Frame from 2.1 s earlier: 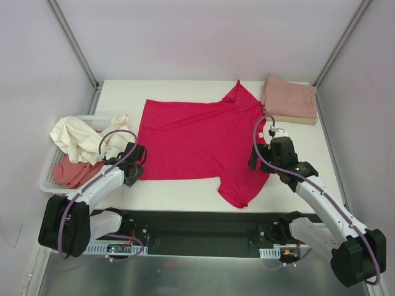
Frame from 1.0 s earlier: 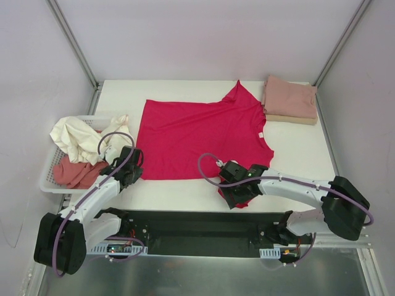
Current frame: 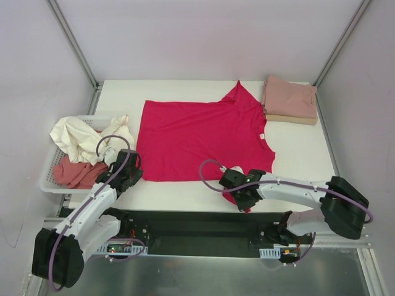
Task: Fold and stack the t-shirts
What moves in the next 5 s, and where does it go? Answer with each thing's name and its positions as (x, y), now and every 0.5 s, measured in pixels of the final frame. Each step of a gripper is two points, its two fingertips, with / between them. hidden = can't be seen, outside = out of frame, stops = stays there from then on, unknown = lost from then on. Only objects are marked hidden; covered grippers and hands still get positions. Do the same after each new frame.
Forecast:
red t-shirt: (209, 143) (210, 149) (208, 146) (208, 141) (208, 137) (208, 134) (207, 134) (207, 134) (209, 140) (214, 156) (217, 165)
robot's left gripper: (138, 174)/(138, 174) (137, 177)/(137, 177) (138, 172)/(138, 172) (139, 159)/(139, 159) (138, 151)/(138, 151) (140, 143)/(140, 142) (135, 148)/(147, 135) (152, 145)/(169, 132) (160, 156)/(177, 146) (162, 183)/(179, 172) (159, 174)/(177, 162)
robot's right gripper: (244, 208)/(244, 208) (252, 213)/(252, 213) (254, 178)/(254, 178) (256, 155)/(256, 155) (254, 139)/(254, 139) (251, 127)/(251, 127) (241, 124)/(248, 114) (234, 134)/(254, 129) (228, 152)/(247, 150) (239, 177)/(259, 177) (243, 162)/(264, 161)

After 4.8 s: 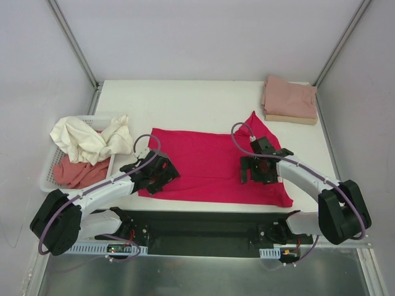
red t-shirt: (217, 165) (217, 165) (217, 165) (217, 165) (217, 166) (217, 166) (216, 169) (215, 176) stops
robot's left gripper: (162, 187)/(178, 175) (152, 143)/(170, 132) (150, 126)/(162, 121) (156, 130)/(157, 129) (157, 130)/(157, 130) (156, 131)/(156, 131) (155, 138)/(155, 138) (151, 148)/(151, 148) (152, 153)/(152, 153) (140, 163)/(159, 155) (162, 162)/(182, 156)
robot's right gripper: (243, 182)/(263, 182) (247, 141)/(268, 142) (249, 130)/(270, 132) (246, 117)/(266, 119) (241, 111)/(257, 113) (249, 117)/(249, 117) (261, 125)/(261, 125) (269, 156)/(269, 156) (273, 173)/(274, 173) (261, 189)/(283, 193) (250, 175)/(271, 179)

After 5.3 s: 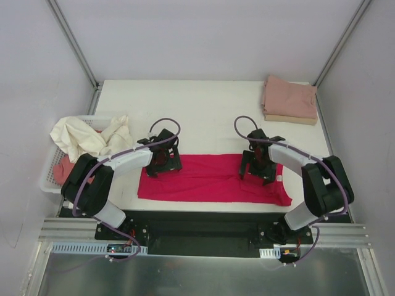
red t-shirt: (214, 179) (199, 163) (201, 149) (204, 153) (206, 155) (207, 155) (207, 155) (207, 155) (207, 155) (207, 155) (206, 159)
robot's left gripper: (158, 175)/(178, 170) (158, 182)/(177, 174) (185, 186)/(205, 179) (211, 193)/(231, 189) (208, 190)/(229, 190) (176, 209)/(194, 207) (183, 212)/(189, 211) (189, 212)/(189, 212) (187, 213)/(187, 213) (187, 213)/(187, 213) (187, 219)/(187, 219)
robot's right gripper: (243, 178)/(263, 183) (221, 141)/(239, 146) (202, 116)/(217, 121) (197, 105)/(211, 109) (214, 81)/(233, 82) (240, 160)/(259, 163) (241, 178)/(259, 181) (233, 207)/(250, 207) (233, 213)/(241, 212) (231, 209)/(232, 209) (232, 217)/(232, 217)

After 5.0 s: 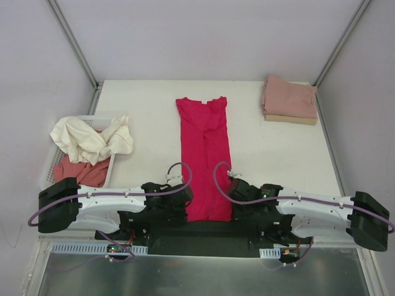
red t-shirt: (206, 159) (204, 147) (204, 139) (205, 136) (205, 136) (205, 136) (205, 136) (205, 136) (205, 139) (209, 158) (210, 153)
robot's left gripper: (187, 219)/(187, 219) (191, 186)/(191, 186) (187, 149)/(187, 149) (184, 137)/(185, 137) (184, 138)/(187, 137) (172, 141)/(192, 136) (167, 176)/(185, 169) (180, 172)/(187, 169) (186, 172)/(186, 172) (187, 192)/(187, 192) (188, 171)/(188, 171)
robot's right gripper: (232, 217)/(232, 217) (231, 183)/(231, 183) (227, 145)/(227, 145) (224, 132)/(224, 132) (223, 133)/(224, 133) (218, 137)/(236, 139) (225, 167)/(243, 170) (221, 164)/(236, 168) (225, 171)/(225, 171) (230, 198)/(230, 198) (237, 177)/(237, 177)

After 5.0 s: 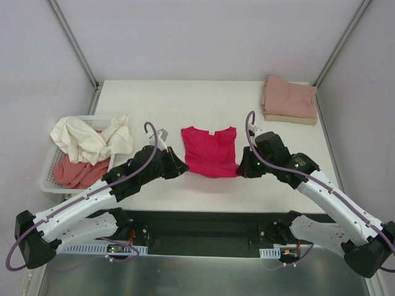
red t-shirt: (210, 152) (210, 148) (210, 144) (210, 143) (210, 142) (210, 142) (209, 142) (211, 142) (227, 127) (253, 100) (269, 87)
robot's left gripper: (188, 166)/(188, 166) (184, 137)/(184, 137) (188, 124)/(188, 124) (176, 127)/(193, 120) (167, 140)/(186, 134) (155, 177)/(174, 171) (154, 182)/(172, 175) stops
robot's right gripper: (238, 172)/(238, 172) (236, 142)/(236, 142) (235, 128)/(235, 128) (226, 122)/(243, 127) (251, 120)/(271, 123) (228, 130)/(246, 132) (219, 143)/(236, 143) (224, 143)/(227, 143) (237, 120)/(238, 120) (263, 91)/(264, 90) (273, 80)/(273, 80)

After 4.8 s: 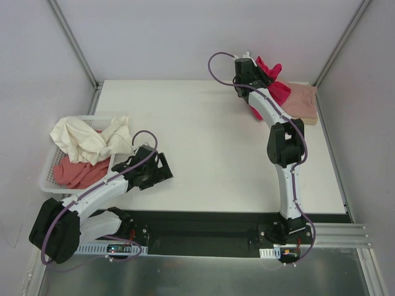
red t-shirt: (268, 89) (271, 83) (277, 86) (287, 96) (288, 98) (289, 98) (289, 99) stops
robot's left gripper: (154, 184)/(172, 175) (153, 183)/(171, 174) (152, 182)/(171, 174) (154, 182)/(173, 173) (157, 181)/(175, 172) (157, 178)/(176, 170) (156, 178)/(175, 170) (157, 178)/(175, 171) (158, 172)/(176, 164) (155, 168)/(173, 161) (153, 179)/(171, 170)
robot's right gripper: (273, 80)/(273, 80) (275, 72)/(275, 71) (283, 73)/(284, 73) (301, 96)/(306, 96) (292, 95)/(311, 98) (299, 86)/(320, 92) (287, 90)/(303, 98) (293, 95)/(309, 103) (292, 89)/(309, 96) (273, 105)/(293, 109) (264, 160)/(283, 165)

